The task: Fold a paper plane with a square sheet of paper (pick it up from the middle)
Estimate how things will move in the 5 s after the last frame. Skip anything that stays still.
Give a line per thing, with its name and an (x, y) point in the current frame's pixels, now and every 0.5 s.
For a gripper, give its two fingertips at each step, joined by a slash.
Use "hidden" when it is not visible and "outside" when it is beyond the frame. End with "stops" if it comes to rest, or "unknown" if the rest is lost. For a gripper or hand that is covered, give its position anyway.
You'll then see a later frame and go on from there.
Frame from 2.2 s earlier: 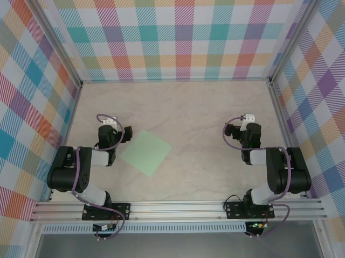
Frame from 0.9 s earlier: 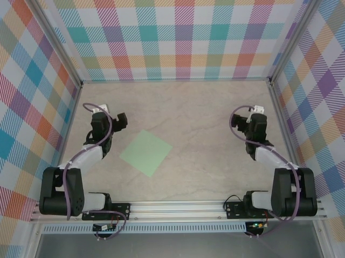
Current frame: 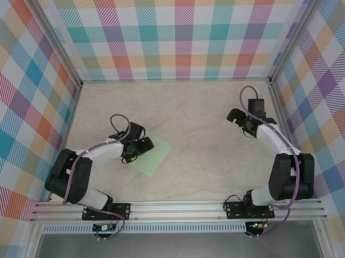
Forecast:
light green square paper sheet: (146, 152) (163, 147) (180, 141) (194, 137) stops
robot's left gripper: (135, 156)/(150, 147) (148, 145)/(163, 138) (180, 135)/(194, 131) (172, 140)/(188, 135) (137, 142)/(152, 132) (135, 143)/(150, 133) (135, 144)/(150, 134) (135, 144)/(150, 135) stops
robot's right gripper: (232, 117)/(248, 126) (232, 117)/(247, 127) (227, 122)/(241, 133) (204, 124)/(221, 129) (187, 135)/(201, 129) (186, 138)/(199, 129) (188, 140)/(201, 130) (188, 139)/(200, 130) (189, 138)/(200, 130) (186, 137)/(199, 128) (187, 140)/(200, 130)

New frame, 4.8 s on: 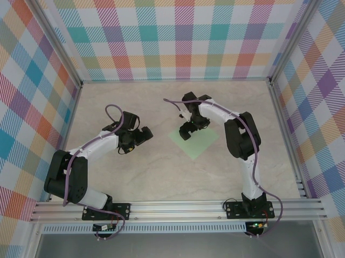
light green square paper sheet: (194, 137) (194, 137) (194, 137) (192, 143) (192, 145) stops
robot's right gripper: (186, 138)/(199, 128) (187, 139)/(200, 130) (189, 137)/(200, 130) (189, 142)/(200, 137) (184, 145)/(201, 141) (183, 146)/(200, 143) (186, 145)/(199, 143) (184, 146)/(202, 144) (186, 149)/(203, 147) (185, 149)/(203, 147) (186, 157)/(205, 156)

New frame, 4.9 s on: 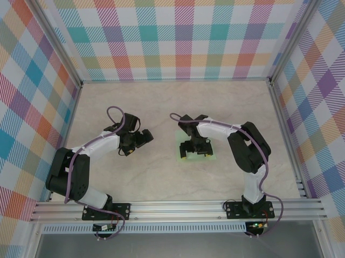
robot's left gripper: (134, 149)/(149, 140) (134, 150)/(150, 140) (136, 150)/(151, 140) (138, 150)/(153, 140) (140, 151)/(155, 141) (143, 151)/(158, 141) (145, 152)/(160, 142) stops
robot's right gripper: (186, 157)/(205, 155) (188, 158)/(205, 156) (192, 161)/(211, 160) (191, 165)/(209, 164) (192, 165)/(208, 164) (186, 151)/(205, 150) (189, 152)/(207, 152) (195, 152)/(206, 153) (194, 148)/(202, 149) (188, 148)/(206, 148) (195, 149)/(204, 149)

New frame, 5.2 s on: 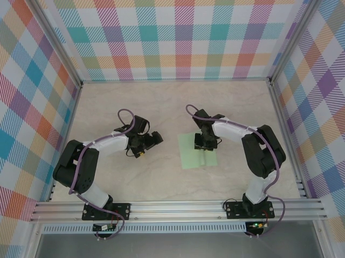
light green square paper sheet: (197, 149) (196, 149) (197, 149) (198, 149) (196, 150) (196, 150) (196, 150) (196, 150) (196, 149) (191, 148) (177, 144)
robot's left gripper: (145, 152)/(160, 143) (146, 152)/(161, 143) (159, 149)/(167, 145) (176, 147)/(180, 145) (185, 150)/(187, 149) (179, 146)/(181, 145) (175, 149)/(177, 148) (163, 146)/(169, 142) (158, 148)/(167, 143) (153, 150)/(164, 142) (149, 150)/(162, 141)
robot's right gripper: (198, 148)/(204, 149) (195, 145)/(199, 146) (192, 146)/(210, 147) (191, 148)/(207, 150) (193, 149)/(207, 151) (192, 145)/(210, 147) (188, 147)/(206, 147) (187, 149)/(205, 148) (191, 148)/(201, 148) (188, 145)/(190, 146) (178, 142)/(180, 143)

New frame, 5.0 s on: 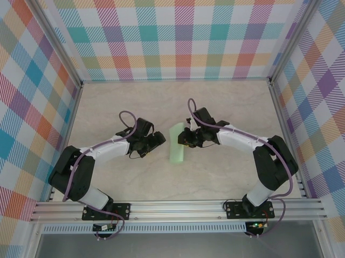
light green square paper sheet: (177, 144) (180, 146) (183, 148) stops
robot's left gripper: (149, 150)/(162, 141) (147, 150)/(160, 141) (151, 149)/(164, 141) (161, 148)/(170, 143) (166, 150)/(173, 146) (166, 147)/(172, 144) (173, 147)/(177, 145) (176, 147)/(179, 146) (176, 148)/(178, 148) stops
robot's right gripper: (178, 142)/(180, 143) (184, 149)/(191, 150) (187, 150)/(195, 151) stops

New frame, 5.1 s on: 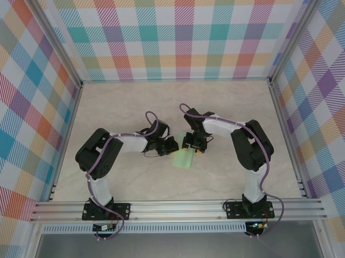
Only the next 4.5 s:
robot's right gripper: (186, 150)/(196, 152) (191, 140)/(205, 143) (183, 145)/(185, 146) (187, 155)/(188, 155) (190, 155)/(191, 156) (186, 161)/(187, 161) (185, 162)/(186, 162) (190, 169)/(192, 169) (186, 146)/(187, 147) (195, 144)/(196, 144)

